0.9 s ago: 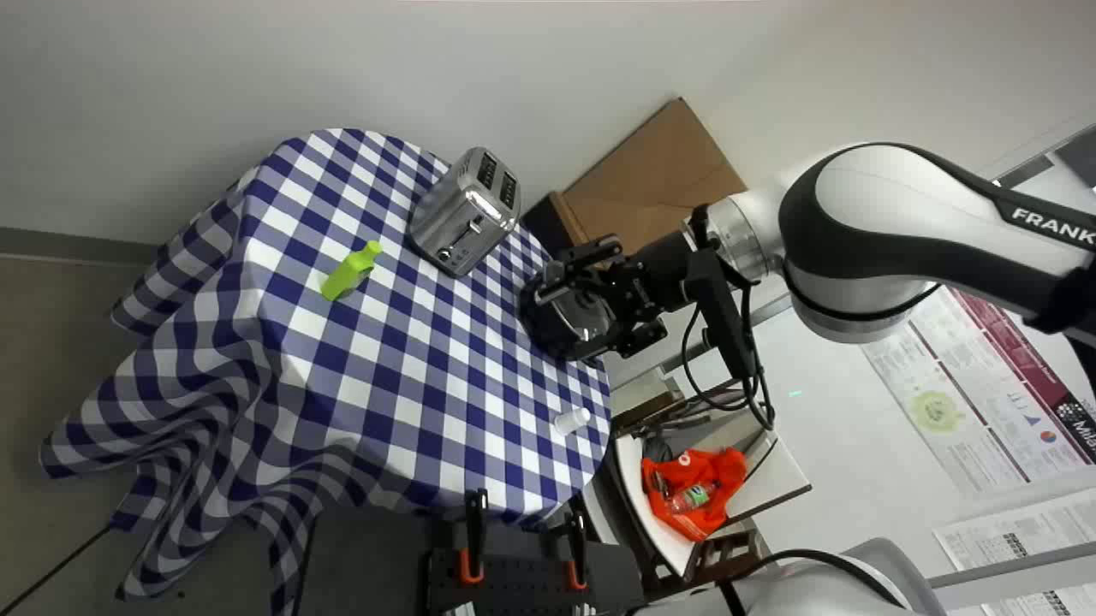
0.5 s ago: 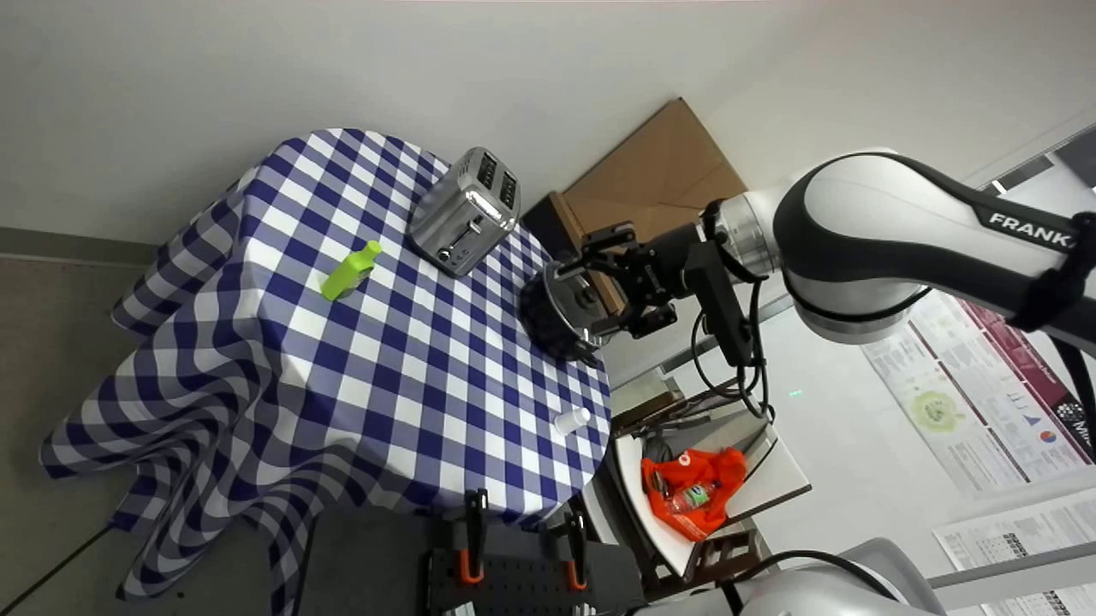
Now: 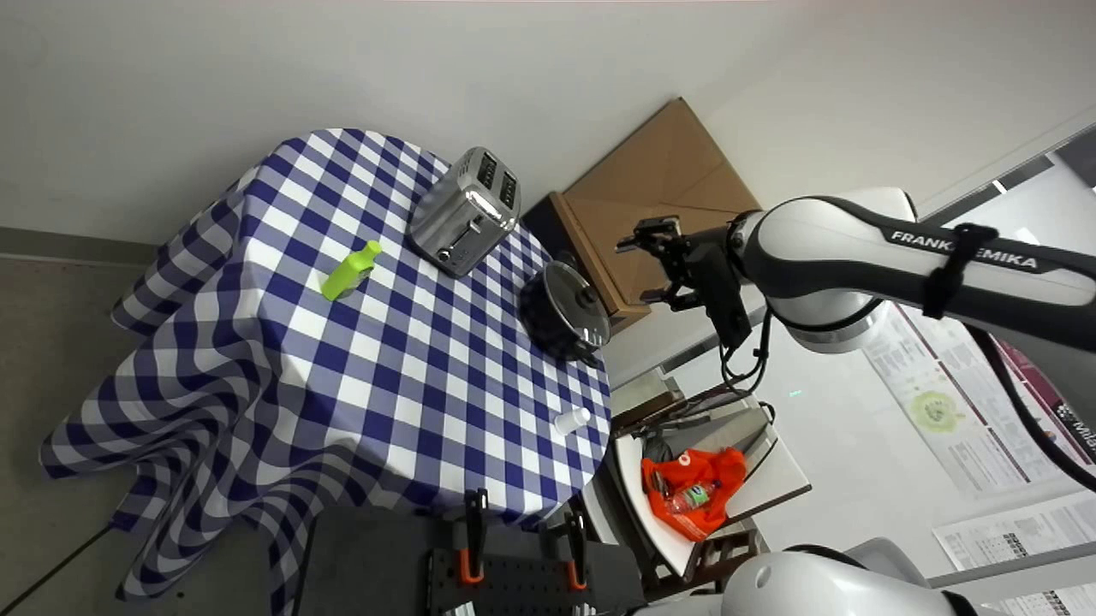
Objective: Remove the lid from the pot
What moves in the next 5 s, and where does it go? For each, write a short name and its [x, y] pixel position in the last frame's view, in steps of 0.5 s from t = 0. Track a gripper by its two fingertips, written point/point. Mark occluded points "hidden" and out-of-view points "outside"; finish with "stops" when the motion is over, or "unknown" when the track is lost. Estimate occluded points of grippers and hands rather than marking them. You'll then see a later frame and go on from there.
glass pot lid: [577, 303] [577, 303] [577, 303] [577, 303] [577, 303] [576, 300] [584, 275] [587, 251] [544, 297] [507, 338] [497, 362]
gripper: [641, 293]/[618, 248] [669, 301]/[649, 263] [657, 301]/[639, 266] [641, 303]/[623, 272] [611, 308]/[591, 280] [593, 303]/[581, 287] [604, 277]/[593, 263] [613, 246]/[603, 230] [565, 296]/[552, 283] [526, 335]/[510, 324] [521, 352]/[505, 344]

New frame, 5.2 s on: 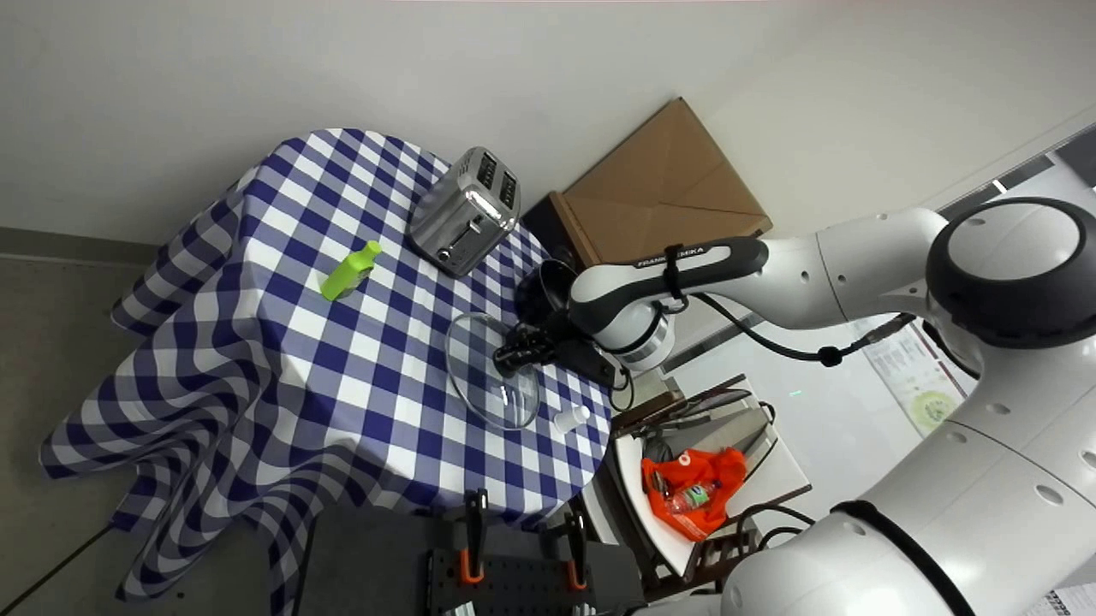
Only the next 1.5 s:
gripper: [515, 363]/[499, 356] [516, 365]/[498, 355] [545, 349]/[521, 324] [616, 316]/[595, 285]

